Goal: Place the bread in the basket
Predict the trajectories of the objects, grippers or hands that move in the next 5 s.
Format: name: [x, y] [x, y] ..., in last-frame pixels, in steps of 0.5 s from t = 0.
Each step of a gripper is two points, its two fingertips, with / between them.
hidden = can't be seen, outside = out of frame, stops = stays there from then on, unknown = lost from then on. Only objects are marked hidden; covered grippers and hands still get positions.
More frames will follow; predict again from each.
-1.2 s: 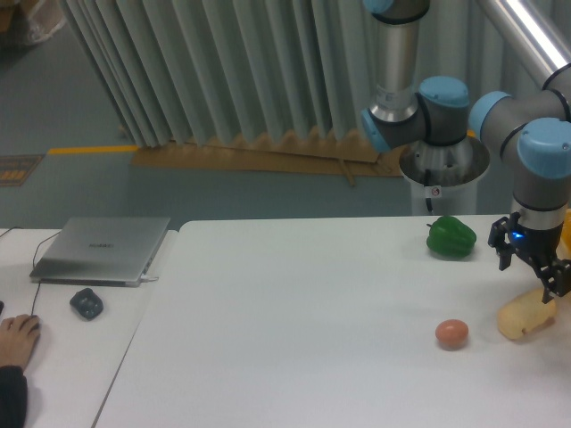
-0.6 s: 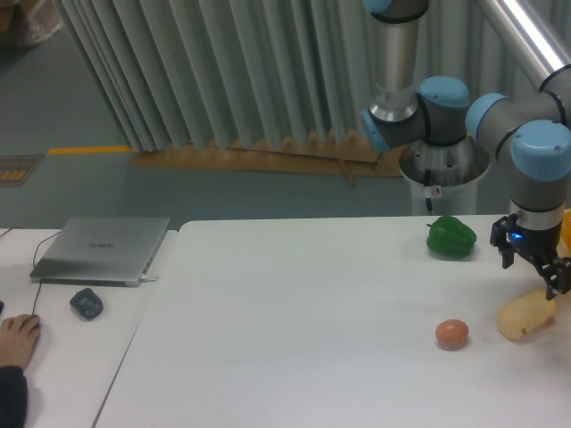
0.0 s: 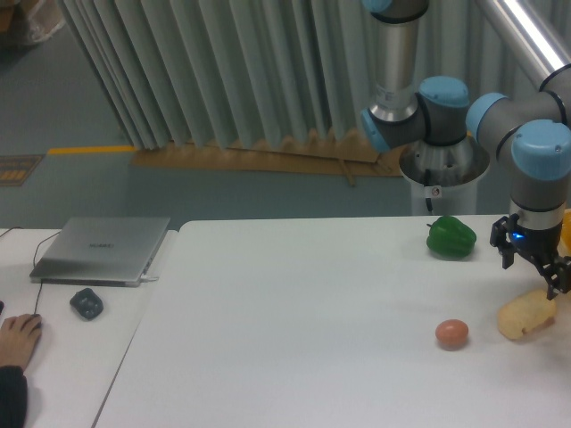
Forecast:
pale bread loaf: [526, 315] [526, 315] [526, 315] [526, 315] [525, 315] [523, 311] [525, 296] [528, 282] [549, 266] [569, 253] hidden
gripper: [551, 296]/[509, 267] [553, 298]/[509, 271] [563, 307]/[520, 277] [565, 319]/[522, 288] [550, 322]/[510, 291] [534, 311]/[522, 302] [532, 307]/[521, 298] [535, 281]/[522, 272] [560, 261]/[548, 251] outside outside

